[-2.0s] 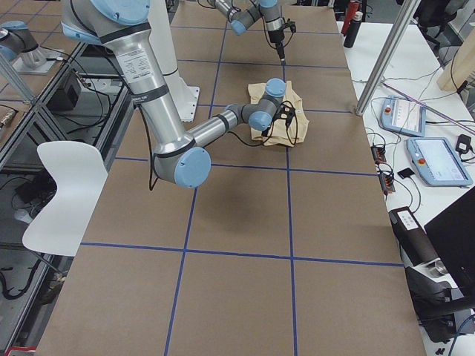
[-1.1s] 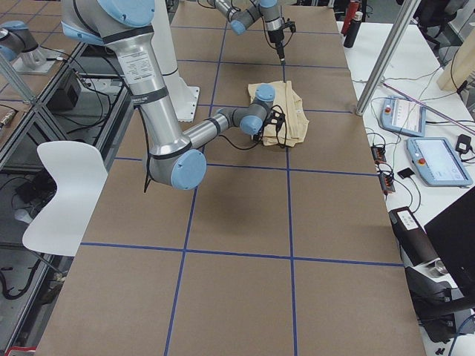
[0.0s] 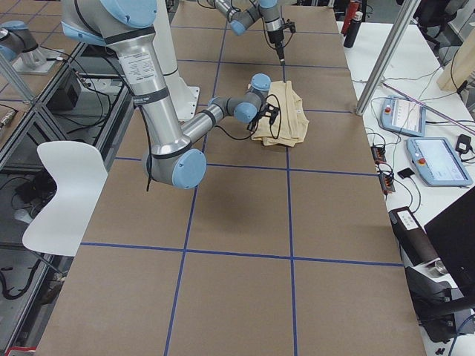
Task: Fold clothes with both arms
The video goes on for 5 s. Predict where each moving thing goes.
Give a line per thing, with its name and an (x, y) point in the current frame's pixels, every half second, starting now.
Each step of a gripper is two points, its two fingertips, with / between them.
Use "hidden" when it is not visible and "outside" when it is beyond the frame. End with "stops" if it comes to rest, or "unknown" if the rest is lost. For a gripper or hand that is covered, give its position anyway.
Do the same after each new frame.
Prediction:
pale yellow shirt: (278, 114) (278, 114) (278, 114) (278, 114) (276, 115) (266, 122) (245, 129) (236, 132) (231, 133) (227, 133) (226, 133)
robot's left gripper: (281, 60)/(283, 66) (281, 60)/(283, 66) (281, 60)/(283, 66) (281, 60)/(283, 66) (281, 60)/(283, 66) (281, 60)/(283, 66) (281, 60)/(283, 66) (281, 59)/(283, 65) (273, 65)/(274, 70) (242, 85)/(244, 90) (230, 93)/(231, 99)
robot's right gripper: (252, 131)/(252, 131) (254, 131)/(252, 135) (255, 133)/(253, 140) (255, 136)/(254, 138) (254, 135)/(254, 135) (238, 137)/(238, 137) (205, 139)/(205, 139) (182, 134)/(182, 134) (202, 123)/(197, 131) (229, 111)/(223, 125) (242, 102)/(237, 118)

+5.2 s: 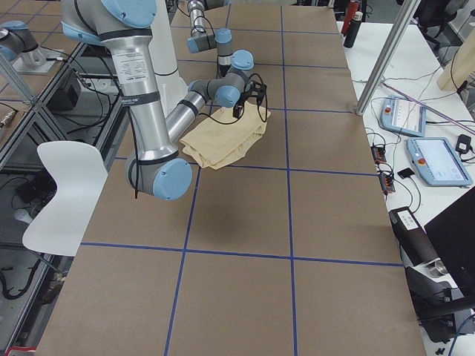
pale yellow shirt: (226, 133) (226, 133) (226, 133) (226, 133) (226, 133) (227, 132) (229, 130) (233, 128) (243, 122) (254, 117) (261, 113)
robot's left gripper: (229, 95)/(231, 100) (230, 96)/(231, 101) (231, 96)/(233, 101) (232, 97)/(233, 101) (233, 97)/(234, 101) (233, 99)/(234, 101) (236, 99)/(236, 99) (252, 92)/(252, 92) (271, 88)/(271, 88) (288, 94)/(288, 94) (300, 93)/(300, 93)
robot's right gripper: (243, 102)/(238, 118) (243, 102)/(238, 118) (244, 104)/(238, 119) (244, 105)/(238, 120) (244, 105)/(239, 120) (244, 106)/(239, 121) (246, 108)/(240, 123) (247, 108)/(241, 123) stops

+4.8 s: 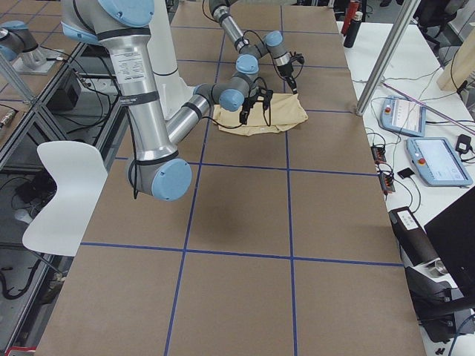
robot's left gripper: (295, 95)/(295, 95) (302, 92)/(302, 93) (299, 84)/(301, 88) (286, 68)/(288, 71) (280, 60)/(282, 63) stops
robot's right gripper: (251, 109)/(245, 124) (251, 108)/(245, 123) (252, 106)/(249, 121) (247, 109)/(248, 123) (236, 110)/(239, 121) (230, 110)/(233, 119) (228, 111)/(233, 118) (225, 113)/(230, 119) (227, 116)/(229, 118) stops

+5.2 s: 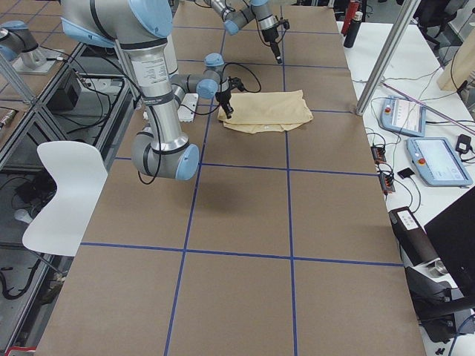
robot's right gripper: (229, 118)/(229, 118) (227, 120)/(227, 121) (225, 120)/(226, 120) (227, 121)/(227, 121) (228, 121)/(229, 124) (228, 116)/(232, 127) (232, 117)/(236, 128) (232, 120)/(236, 130) (232, 121)/(236, 131) (233, 122)/(237, 132) (237, 127)/(241, 138)

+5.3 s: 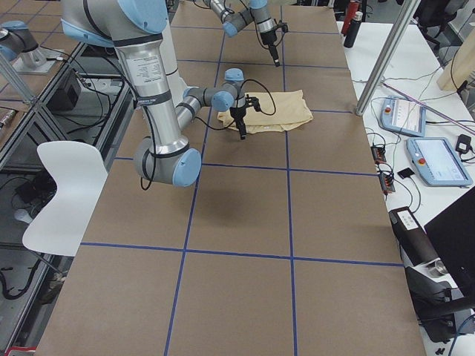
robot's right gripper: (238, 129)/(243, 139) (237, 121)/(242, 132) (233, 118)/(238, 129) (232, 120)/(238, 131) (234, 122)/(239, 133) (236, 126)/(241, 137) (238, 129)/(243, 140) (241, 129)/(246, 140) (243, 133)/(248, 144) (249, 140)/(254, 151) (256, 141)/(263, 152)

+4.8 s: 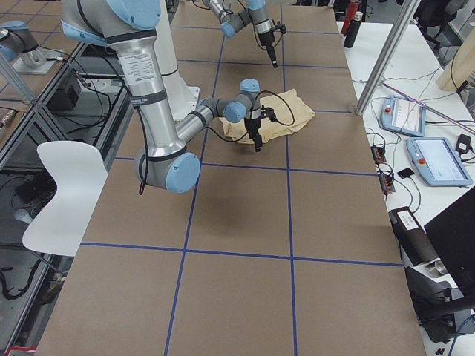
robot's left gripper: (274, 65)/(276, 69) (274, 63)/(275, 67) (274, 63)/(275, 66) (274, 62)/(275, 66) (274, 62)/(275, 65) (274, 61)/(275, 64) (273, 60)/(274, 63) (273, 60)/(274, 63) (273, 60)/(274, 63) (273, 60)/(274, 63) (264, 66)/(266, 67)
robot's right gripper: (252, 141)/(258, 151) (261, 142)/(268, 153) (273, 126)/(281, 137) (283, 124)/(291, 135) (283, 126)/(292, 136) (284, 125)/(292, 136) (284, 127)/(292, 138) (287, 127)/(295, 138) (290, 130)/(299, 140) (294, 132)/(303, 143) (294, 123)/(302, 135)

